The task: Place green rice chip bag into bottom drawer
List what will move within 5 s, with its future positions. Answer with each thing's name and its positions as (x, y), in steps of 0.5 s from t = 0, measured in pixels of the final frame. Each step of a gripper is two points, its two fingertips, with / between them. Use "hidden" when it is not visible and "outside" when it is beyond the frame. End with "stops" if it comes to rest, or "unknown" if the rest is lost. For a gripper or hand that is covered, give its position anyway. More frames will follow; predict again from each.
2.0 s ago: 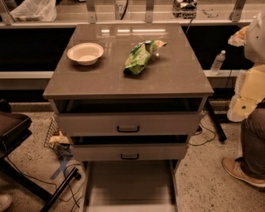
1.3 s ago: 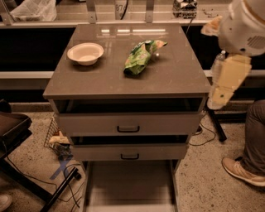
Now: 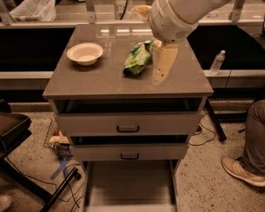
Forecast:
green rice chip bag: (142, 57) (142, 57) (142, 57) (142, 57) (142, 57) (140, 57) (135, 56) (133, 55) (131, 55) (134, 42) (138, 29)
robot gripper with yellow fingers: (132, 13)/(157, 83) (132, 15)/(155, 82) (131, 17)/(156, 76) (138, 15)/(163, 67) (144, 17)/(168, 63) (137, 27)/(158, 64) (132, 41)/(143, 61) (131, 42)/(141, 59) (131, 43)/(139, 57) (136, 30)/(144, 46) (141, 16)/(149, 35)

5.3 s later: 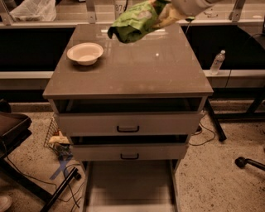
green rice chip bag: (140, 21) (154, 60) (168, 100) (175, 133) (169, 154) (166, 169) (160, 179) (158, 180) (152, 183) (145, 187) (142, 189)
robot gripper with yellow fingers: (145, 7)/(152, 27) (159, 46)/(166, 67) (174, 85)/(181, 106) (181, 119)/(188, 140) (176, 141)/(181, 161) (172, 158)/(176, 176) (166, 169)/(170, 185) (164, 170)/(167, 187) (158, 175)/(160, 190) (151, 179)/(153, 193) (148, 181)/(149, 195)

